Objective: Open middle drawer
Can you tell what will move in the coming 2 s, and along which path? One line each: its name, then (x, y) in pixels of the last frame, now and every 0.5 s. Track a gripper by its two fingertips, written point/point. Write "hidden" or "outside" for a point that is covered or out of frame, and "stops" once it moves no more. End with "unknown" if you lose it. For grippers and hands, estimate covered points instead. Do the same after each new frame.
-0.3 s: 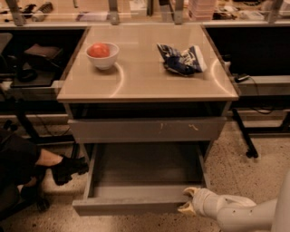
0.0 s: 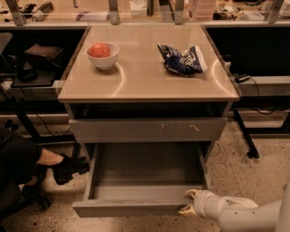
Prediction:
robot gripper: (185, 194)/(179, 212) (186, 196)/(179, 214) (186, 197)/(179, 215) (187, 194)/(180, 214) (189, 187)/(180, 211)

